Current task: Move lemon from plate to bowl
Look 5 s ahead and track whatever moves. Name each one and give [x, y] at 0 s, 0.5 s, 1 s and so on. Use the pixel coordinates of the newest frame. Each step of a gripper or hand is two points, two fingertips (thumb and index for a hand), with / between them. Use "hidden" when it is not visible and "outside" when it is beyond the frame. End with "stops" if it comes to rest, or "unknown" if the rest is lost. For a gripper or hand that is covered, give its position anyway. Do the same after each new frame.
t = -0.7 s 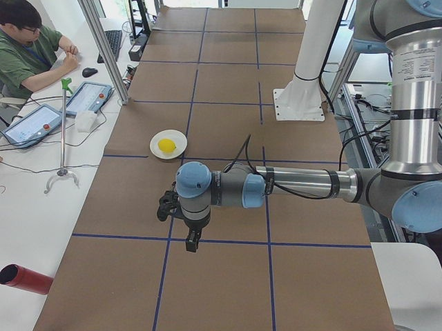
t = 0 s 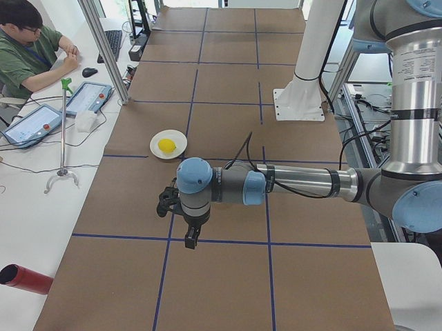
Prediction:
yellow lemon: [166, 146] [166, 146] [166, 146] [166, 146] [166, 146] [166, 145] [164, 142] [162, 139] [166, 140] [180, 147] [199, 174]
black robot gripper: [190, 248]/[193, 235] [179, 213]/[182, 201] [169, 178]/[172, 166] [161, 151]/[164, 140] [159, 147]/[162, 138] [162, 150]/[164, 140] [162, 148]/[164, 139] [161, 147]/[163, 137] [166, 148]/[168, 138] [178, 156]/[180, 146] [201, 183]/[203, 172]
human hand on the left: [68, 54]/[73, 55] [69, 54]/[73, 56] [69, 54]/[74, 56] [71, 56]/[76, 58] [76, 58]/[81, 61] [75, 58]/[81, 61] stops
human hand on the right: [68, 52]/[73, 54] [69, 53]/[74, 55] [70, 53]/[75, 56] [72, 54]/[77, 57] [75, 55]/[80, 59] stops

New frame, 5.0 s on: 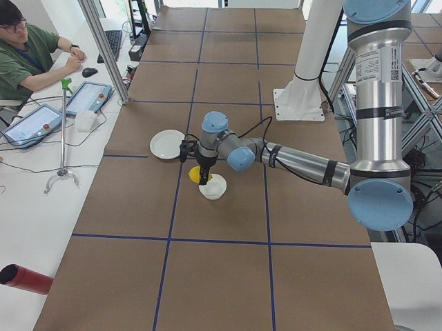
yellow lemon: [200, 175] [205, 180] [210, 183] [214, 184] [213, 184] hidden hidden hidden hidden hidden hidden
black robot gripper: [202, 185]/[204, 174] [207, 190]/[209, 179] [211, 193]/[213, 182] [214, 195]/[216, 183] [214, 202]/[216, 188] [203, 225]/[205, 211] [204, 250]/[207, 236] [206, 250]/[208, 236] stops

